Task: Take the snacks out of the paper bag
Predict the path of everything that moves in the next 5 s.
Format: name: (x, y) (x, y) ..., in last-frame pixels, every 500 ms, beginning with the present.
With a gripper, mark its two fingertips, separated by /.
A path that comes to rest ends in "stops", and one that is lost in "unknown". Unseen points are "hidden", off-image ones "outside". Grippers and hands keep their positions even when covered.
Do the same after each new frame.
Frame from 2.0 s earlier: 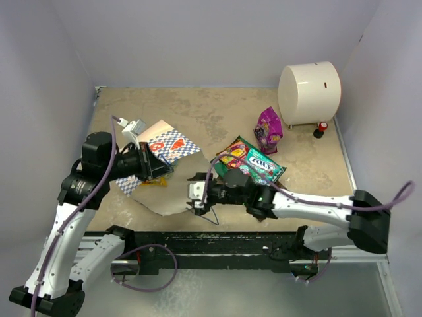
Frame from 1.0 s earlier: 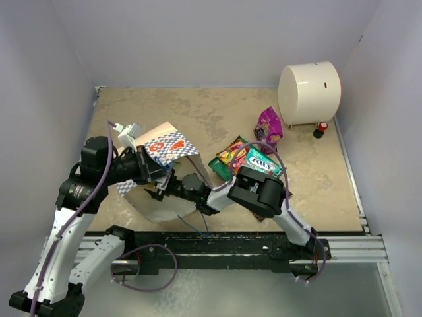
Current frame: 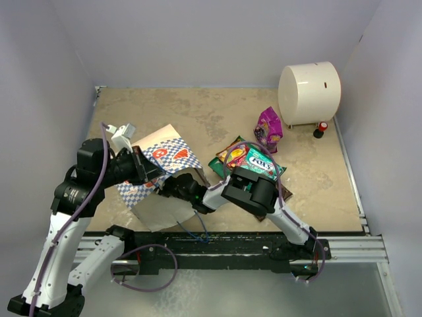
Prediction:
blue checkered paper bag: (163, 178) (165, 177) (162, 175) (162, 174) (162, 174) (162, 174) (162, 174) (162, 174) (156, 166) (151, 158) (162, 170)
yellow candy packet: hidden (167, 187) (189, 191) (223, 165) (247, 157) hidden hidden (253, 167) stops
light green snack packet: hidden (171, 172) (170, 171) (169, 171) (169, 171) (169, 171) (169, 171) (169, 171) (166, 165) (163, 158) (171, 164)
robot's left gripper: (165, 171)/(165, 171) (164, 164)/(164, 164) (166, 153)/(166, 153) (159, 150)/(159, 150) (158, 150)/(158, 150) (160, 149)/(160, 149) (160, 149)/(160, 149) (161, 150)/(161, 150) (164, 149)/(164, 149) stops
robot's right gripper: (149, 185)/(151, 180) (168, 190)/(170, 184) (191, 199)/(192, 194) (231, 173)/(234, 170) (253, 159)/(256, 158) (258, 166)/(261, 166) (252, 170)/(261, 171) (239, 163)/(258, 156) (184, 197)/(188, 175) (177, 196)/(178, 178) (206, 199)/(207, 179)

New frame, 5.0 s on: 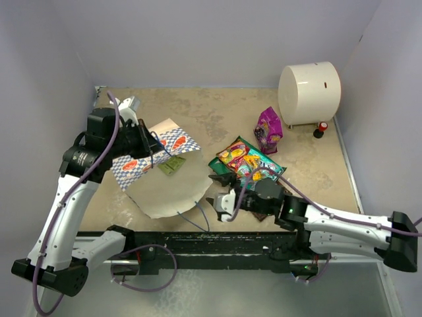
light green snack packet: (171, 164) (171, 164) (171, 164) hidden hidden hidden hidden hidden (215, 151) hidden hidden
robot's left gripper: (164, 147)/(164, 147) (167, 147)/(167, 147) (169, 148)/(169, 148) (169, 147)/(169, 147) (168, 148)/(168, 148) (166, 141)/(166, 141) (167, 137)/(167, 137) (166, 125)/(166, 125) (161, 125)/(161, 125) (149, 127)/(149, 127) (146, 130)/(146, 130)
robot's right gripper: (205, 198)/(207, 178) (182, 203)/(176, 188) (168, 187)/(163, 173) (168, 169)/(165, 157) (167, 152)/(167, 152) (164, 165)/(164, 165) (171, 189)/(171, 189) (185, 187)/(185, 187) (229, 136)/(229, 136) (228, 145)/(228, 145) (228, 150)/(228, 150)

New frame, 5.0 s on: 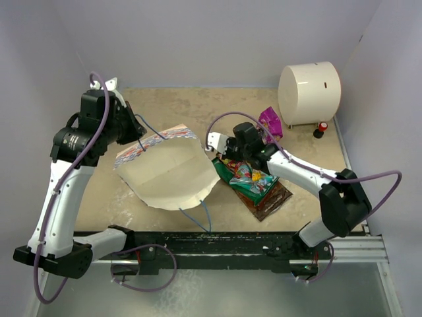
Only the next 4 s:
blue checkered paper bag: (167, 168) (165, 170) (165, 173) (165, 170) (170, 148) (141, 136) (131, 135) stops
robot's left gripper: (146, 130)/(146, 130) (144, 130)/(144, 130) (146, 127)/(146, 127) (149, 110)/(149, 110) (142, 89)/(142, 89) (119, 111)/(120, 110) (76, 118)/(100, 102) (112, 110)/(141, 113) (128, 119)/(153, 127)
robot's right gripper: (228, 149)/(228, 149) (227, 162)/(229, 154) (228, 150)/(240, 125) (240, 108)/(267, 94) (234, 117)/(259, 106) (236, 106)/(263, 98) (238, 117)/(264, 110) (266, 123)/(295, 121) (295, 129)/(324, 131)

